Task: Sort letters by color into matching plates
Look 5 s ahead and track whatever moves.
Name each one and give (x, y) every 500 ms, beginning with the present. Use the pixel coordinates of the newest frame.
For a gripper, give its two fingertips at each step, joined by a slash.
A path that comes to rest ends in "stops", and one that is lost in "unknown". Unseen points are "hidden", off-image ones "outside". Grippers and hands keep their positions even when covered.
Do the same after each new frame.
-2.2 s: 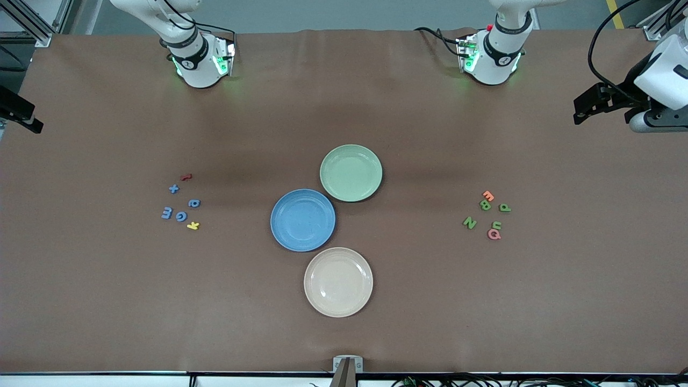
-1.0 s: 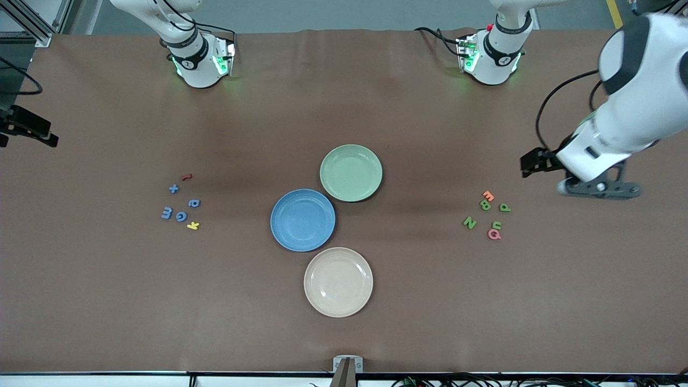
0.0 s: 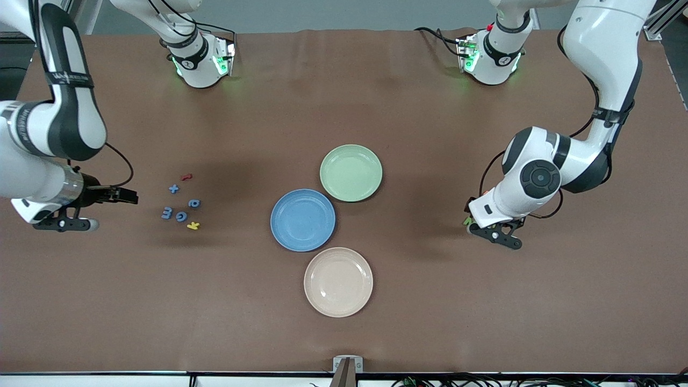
robot's left gripper: (472, 216)/(497, 225) (462, 215)/(481, 223) (464, 217)/(479, 224) (463, 218)/(478, 225) (464, 220)/(473, 225) (453, 218)/(462, 222) (413, 195)/(423, 198) (381, 170)/(391, 171) (354, 154)/(364, 154) (348, 159)/(360, 158) (348, 175)/(376, 172)
robot's right gripper: (103, 200)/(135, 201) (134, 206)/(161, 206) (147, 211)/(170, 212) (151, 214)/(170, 215) (157, 215)/(170, 215) (161, 215)/(169, 215) (166, 217)/(175, 216) (220, 210)/(229, 210) (273, 202)/(281, 202) (301, 204)/(309, 203) (309, 207)/(318, 206)

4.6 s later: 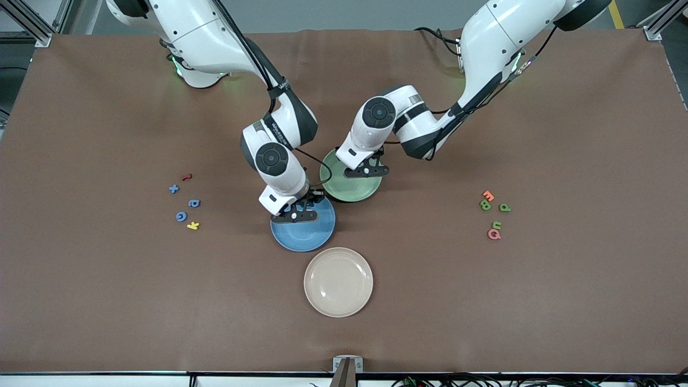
robot's left gripper: (346, 160)/(361, 160) (353, 183)/(382, 179) (391, 210)/(421, 204) (450, 223)/(483, 217) (486, 227)/(520, 225) (503, 229)/(536, 228) (509, 227)/(539, 228) (501, 214)/(525, 216) (497, 208)/(517, 210) stops
robot's right gripper: (304, 204)/(312, 203) (309, 207)/(318, 206) (278, 201)/(308, 200) (207, 210)/(238, 209) (164, 219)/(195, 217) (157, 226)/(184, 222) (168, 220)/(190, 217) (168, 220)/(189, 216) (170, 222)/(189, 218) (173, 222)/(183, 220) (176, 222)/(185, 220)

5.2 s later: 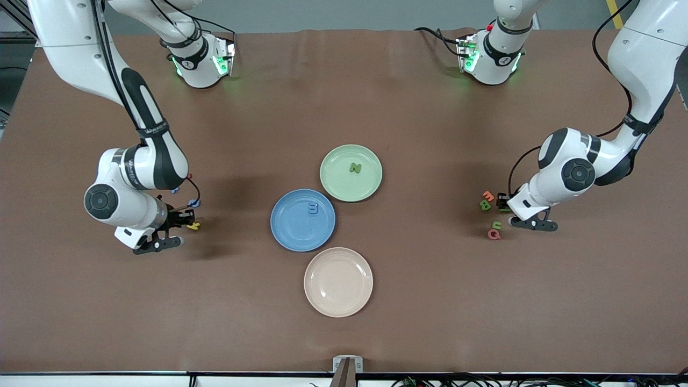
green letter P: (505, 207) (505, 207) (505, 207) (505, 207) hidden hidden hidden hidden hidden hidden (370, 182)
robot's left gripper: (500, 207)/(516, 209) (500, 207)/(515, 209) (499, 207)/(513, 209) (501, 208)/(510, 210) (505, 211)/(508, 211) (495, 210)/(498, 211) (438, 188)/(441, 189) (373, 160)/(376, 160) (356, 162)/(362, 162) (355, 176)/(383, 173) (407, 200)/(437, 196)
robot's right gripper: (180, 224)/(190, 222) (226, 221)/(237, 220) (277, 212)/(287, 211) (294, 213)/(303, 212) (287, 214)/(307, 211) (237, 201)/(268, 200) (184, 198)/(215, 197) (177, 200)/(204, 200) (174, 203)/(201, 202) (179, 205)/(202, 205) (186, 207)/(198, 206)

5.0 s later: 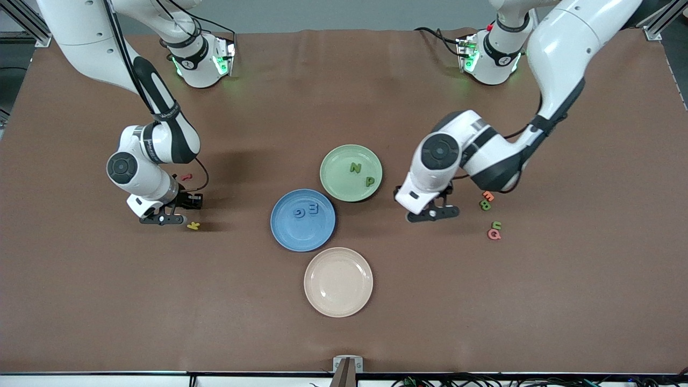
robot's left gripper: (405, 200)/(435, 196) (452, 211)/(480, 210) (477, 215)/(501, 215) (478, 212)/(498, 209) (480, 212)/(498, 209) (480, 210)/(495, 209) (480, 210)/(494, 208) stops
robot's right gripper: (186, 207)/(198, 206) (188, 209)/(198, 209) (202, 216)/(213, 216) (274, 214)/(285, 216) (301, 228)/(311, 229) (299, 231)/(316, 233) (263, 215)/(294, 218) (190, 202)/(222, 202) (156, 199)/(185, 199) (146, 197)/(173, 198) (152, 192)/(177, 193)

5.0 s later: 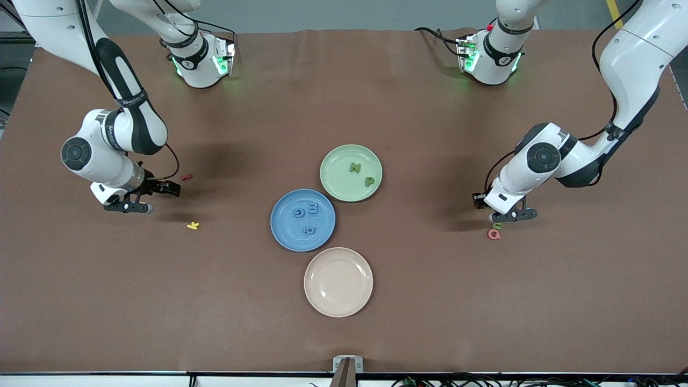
green letter B: hidden hidden (476, 205) hidden hidden hidden hidden hidden (365, 172) stops
robot's left gripper: (478, 206)/(490, 205) (480, 206)/(487, 205) (469, 208)/(477, 208) (448, 206)/(457, 206) (399, 187)/(408, 187) (371, 167)/(379, 166) (361, 165)/(369, 165) (357, 177)/(378, 175) (381, 204)/(409, 201) (420, 229)/(451, 227) (461, 237)/(492, 236)
robot's right gripper: (152, 193)/(177, 194) (157, 191)/(179, 192) (163, 188)/(181, 189) (167, 188)/(178, 189) (168, 188)/(177, 189) (176, 200)/(186, 200) (228, 209)/(238, 210) (288, 217)/(298, 219) (313, 221)/(323, 222) (307, 224)/(325, 227) (284, 201)/(314, 208)

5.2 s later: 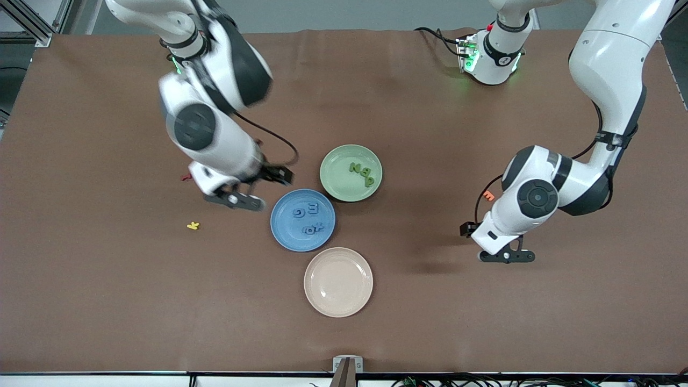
robot's left gripper: (468, 235)/(500, 235) (494, 228)/(525, 232) (494, 219)/(522, 227) (492, 219)/(514, 225) (491, 220)/(510, 224) (491, 219)/(507, 224) (491, 223)/(507, 227) (491, 224)/(506, 228) (493, 225)/(502, 227) (497, 228)/(506, 230) (486, 225)/(495, 227)
robot's right gripper: (253, 176)/(286, 182) (134, 140)/(171, 141) (64, 139)/(104, 138) (33, 140)/(78, 139) (29, 140)/(74, 140) stops

